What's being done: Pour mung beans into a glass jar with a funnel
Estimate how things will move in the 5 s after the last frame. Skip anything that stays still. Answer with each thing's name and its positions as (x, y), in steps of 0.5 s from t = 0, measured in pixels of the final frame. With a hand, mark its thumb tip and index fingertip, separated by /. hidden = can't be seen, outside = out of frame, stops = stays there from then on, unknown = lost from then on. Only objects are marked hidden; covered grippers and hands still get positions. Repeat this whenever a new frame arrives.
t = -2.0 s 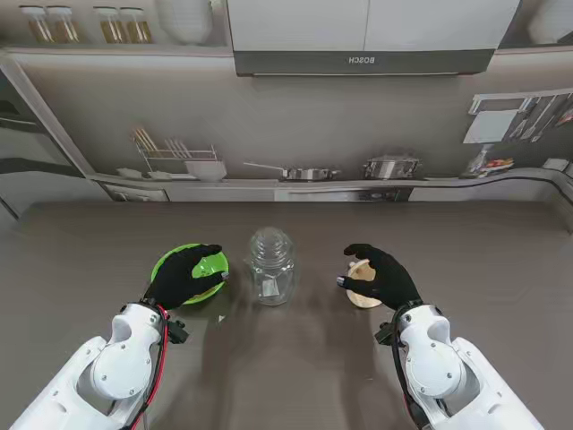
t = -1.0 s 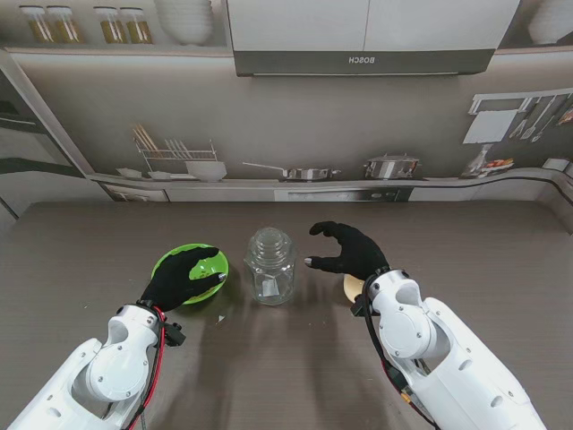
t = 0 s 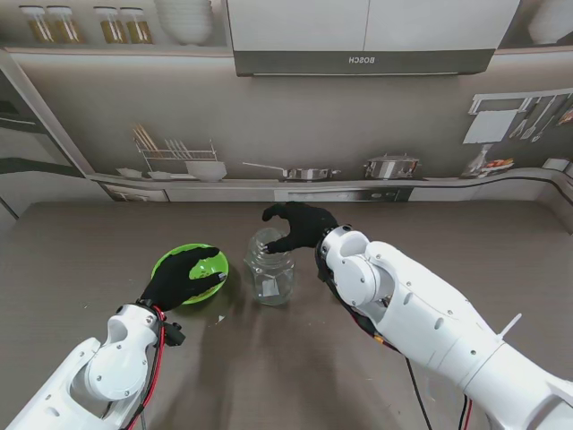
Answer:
glass jar lid: (270, 245) (270, 245) (270, 245) (270, 245) (270, 245) (270, 245) (269, 241) (267, 237) (278, 268) (289, 310) (296, 331)
right hand: (263, 249)/(264, 219) (263, 256)/(259, 226) (261, 258)/(257, 226) (259, 259)/(256, 226) (257, 259)/(257, 225) (256, 258)/(261, 224) (252, 253)/(261, 220) (254, 250)/(264, 217) (268, 283)/(276, 246) (283, 327)/(285, 287) (293, 348)/(291, 310)

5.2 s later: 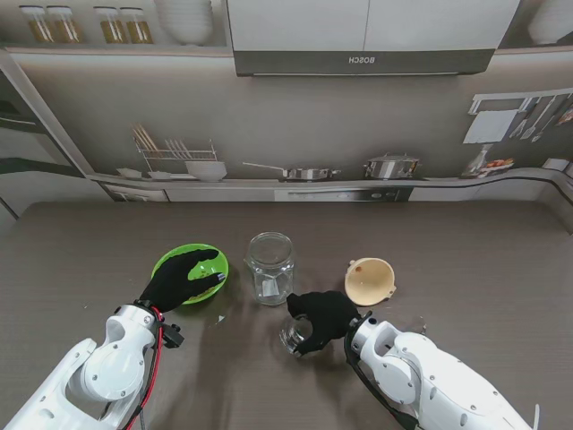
beige funnel: (370, 281) (370, 281) (370, 281) (370, 281) (370, 281) (370, 281) (370, 281) (370, 281) (370, 281) (362, 279) (344, 262)
right hand: (295, 352)/(293, 314) (297, 356)/(290, 319) (301, 355)/(286, 321) (303, 354)/(284, 320) (305, 343)/(289, 307) (319, 315)/(310, 278) (346, 290)/(339, 255) (360, 281)/(355, 252) (363, 273)/(360, 255) (360, 266)/(358, 250) (348, 250)/(349, 230)

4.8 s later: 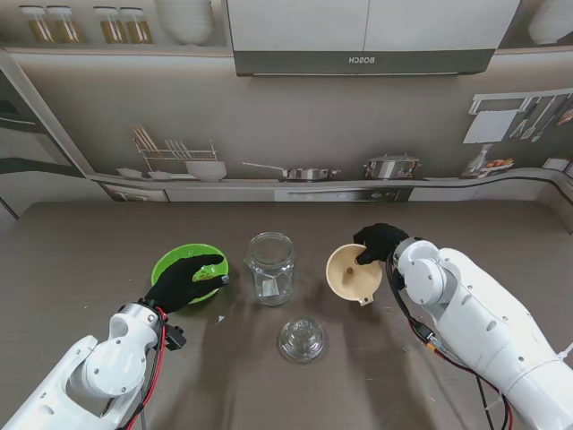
beige funnel: (354, 273) (327, 242) (288, 236) (278, 248) (274, 246) (269, 242) stops
right hand: (357, 261)/(356, 241) (331, 231)/(335, 210) (294, 221)/(296, 199) (283, 234)/(282, 213) (280, 236)/(279, 212) (277, 234)/(278, 210) (275, 232)/(278, 208) (273, 230)/(278, 207) (273, 228)/(280, 207) (279, 222)/(288, 200) (288, 241)/(295, 216)

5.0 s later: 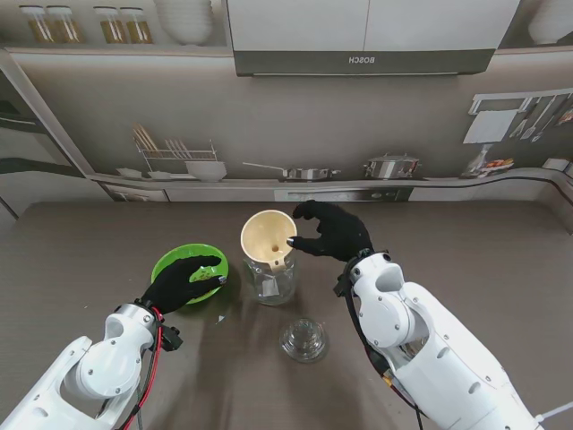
left hand: (226, 279)/(221, 261) (230, 280)/(226, 262) (232, 276)/(226, 258) (212, 264)/(209, 245) (201, 256)/(199, 234) (198, 254)/(197, 233) (195, 257)/(193, 235) (192, 262)/(189, 240) (190, 266)/(185, 244) (189, 267)/(182, 246) (186, 268)/(180, 248)
right hand: (288, 241)/(295, 216) (300, 263)/(305, 239) (302, 271)/(307, 250) (302, 277)/(306, 255) (303, 279)/(305, 258) (303, 279)/(306, 259) (302, 280)/(306, 260) stops

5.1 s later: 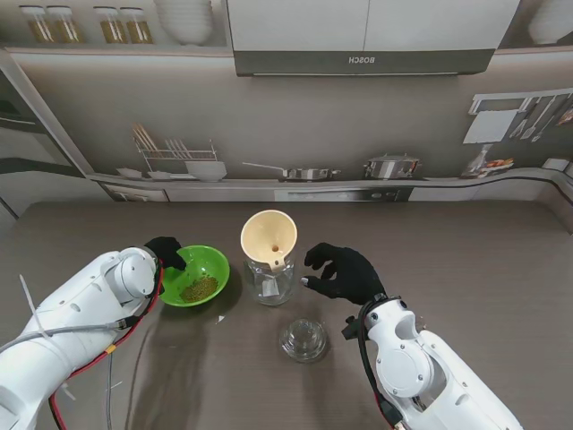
green bowl of mung beans: (192, 276) (194, 275) (200, 274) (198, 273) (195, 271) (192, 266) (188, 260) (184, 247) (183, 234) (187, 222) (202, 210)
left hand: (185, 268)/(180, 248) (187, 271)/(181, 249) (188, 271)/(179, 252) (184, 269)/(174, 251) (180, 260)/(171, 245) (176, 254)/(166, 239) (173, 246)/(163, 232) (169, 233)/(158, 218) (167, 219)/(155, 204) (171, 205)/(160, 189) (186, 193)/(175, 176)
right hand: (303, 280)/(306, 264) (303, 280)/(306, 265) (303, 279)/(306, 266) (303, 279)/(306, 265) (297, 283)/(300, 261) (292, 285)/(295, 261) (288, 288)/(291, 260) (284, 291)/(287, 261) (281, 293)/(286, 261) (283, 290)/(287, 257) (285, 287)/(290, 253)

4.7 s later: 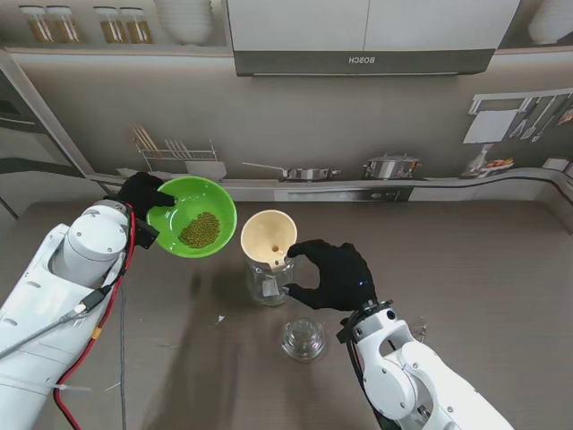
green bowl of mung beans: (192, 217) (210, 204) (227, 199) (243, 196) (252, 195) (256, 197) (259, 197) (260, 198) (260, 197) (262, 195) (264, 194)
left hand: (176, 200)/(165, 184) (193, 187)/(183, 169) (212, 180)/(201, 162) (229, 176)/(218, 158) (239, 174)/(229, 157) (243, 175)/(234, 158) (246, 174)/(238, 158) (247, 173)/(240, 157) (248, 171)/(242, 155) (252, 168)/(247, 152) (255, 165)/(251, 151)
right hand: (284, 288)/(288, 254) (287, 285)/(292, 252) (289, 283)/(294, 250) (290, 281)/(295, 248) (290, 279)/(296, 246) (289, 279)/(296, 246) (286, 278)/(293, 243) (283, 275)/(288, 238) (279, 271)/(284, 233) (277, 269)/(282, 230) (275, 267)/(280, 228)

